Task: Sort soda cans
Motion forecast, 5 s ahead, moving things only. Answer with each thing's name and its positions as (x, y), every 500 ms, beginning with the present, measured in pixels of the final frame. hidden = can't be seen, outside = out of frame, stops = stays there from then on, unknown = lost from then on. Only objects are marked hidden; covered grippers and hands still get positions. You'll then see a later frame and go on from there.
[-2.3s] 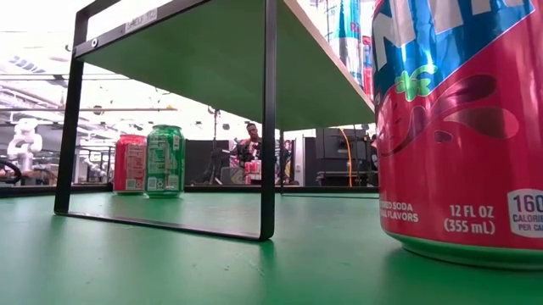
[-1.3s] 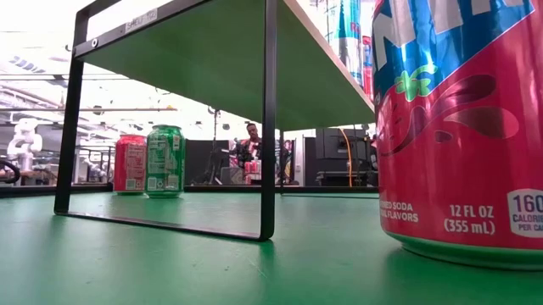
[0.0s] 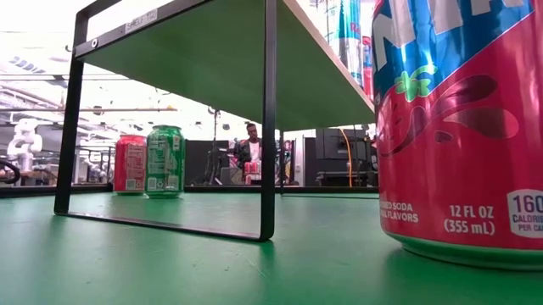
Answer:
blue and silver Red Bull can: hidden hidden hidden (291, 12) (297, 18) (299, 20) (301, 22) (302, 24) (302, 27) stops

